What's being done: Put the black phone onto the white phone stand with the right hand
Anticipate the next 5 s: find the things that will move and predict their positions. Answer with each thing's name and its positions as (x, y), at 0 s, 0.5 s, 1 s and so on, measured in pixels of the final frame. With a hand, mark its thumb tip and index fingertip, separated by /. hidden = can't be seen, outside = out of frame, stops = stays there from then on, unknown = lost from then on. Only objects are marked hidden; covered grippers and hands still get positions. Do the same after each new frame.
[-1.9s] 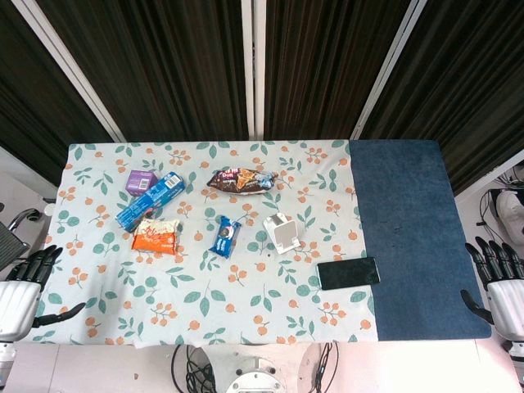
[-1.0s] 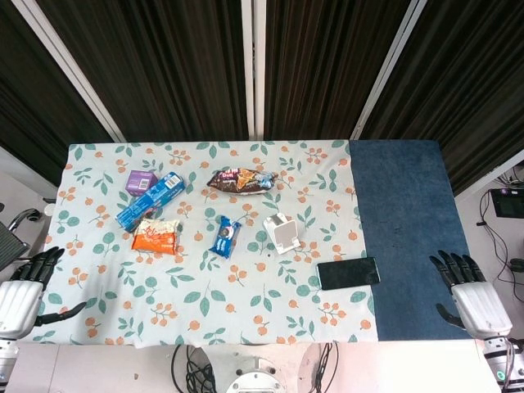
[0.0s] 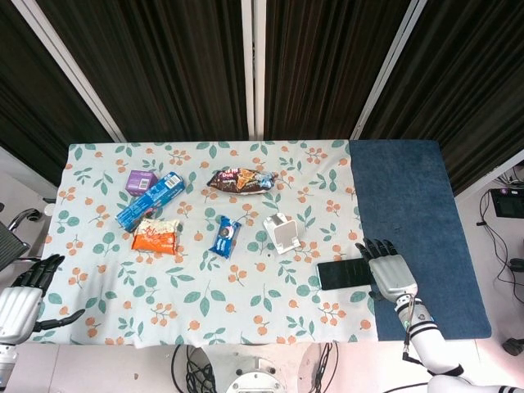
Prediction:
black phone: (348, 273) (348, 273) (347, 273) (346, 272) (346, 273) (346, 269) (348, 265) (355, 240) (343, 208) (317, 216) (304, 217)
right robot hand: (369, 293)/(355, 244) (359, 291)/(346, 242) (353, 288)/(342, 248) (352, 287)/(342, 254) (352, 287)/(342, 254) (351, 283)/(343, 252) (351, 279)/(345, 249) (360, 255)/(355, 222) (348, 227)/(327, 201) (333, 219)/(298, 220) (322, 214)/(287, 224)

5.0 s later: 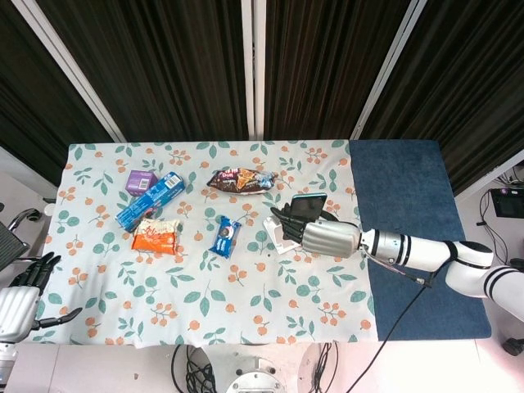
black phone: (304, 217) (300, 219) (289, 218) (285, 217) (287, 220) (289, 224) (288, 227) stops
left robot hand: (82, 309)/(61, 256) (80, 307)/(58, 255) (79, 305)/(56, 254) (78, 303)/(55, 253) (80, 301)/(57, 251) (80, 300)/(56, 250) (77, 300)/(52, 250) stops
right robot hand: (322, 214)/(287, 224) (318, 214)/(283, 226) (305, 212)/(272, 224) (301, 212)/(269, 225) (302, 214)/(271, 227) (304, 217)/(272, 231) (303, 220)/(271, 233) (302, 220)/(270, 233) (302, 220)/(269, 233) (301, 220)/(265, 235) (299, 218)/(258, 239)

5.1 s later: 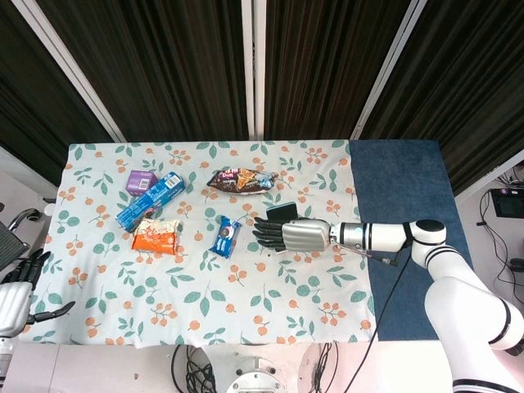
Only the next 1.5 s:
left robot hand: (75, 302)/(50, 252) (76, 302)/(52, 252) (79, 300)/(56, 249) (85, 300)/(63, 246)
right robot hand: (298, 218)/(257, 241) (305, 211)/(258, 233) (372, 220)/(346, 201) (445, 280)/(452, 244)

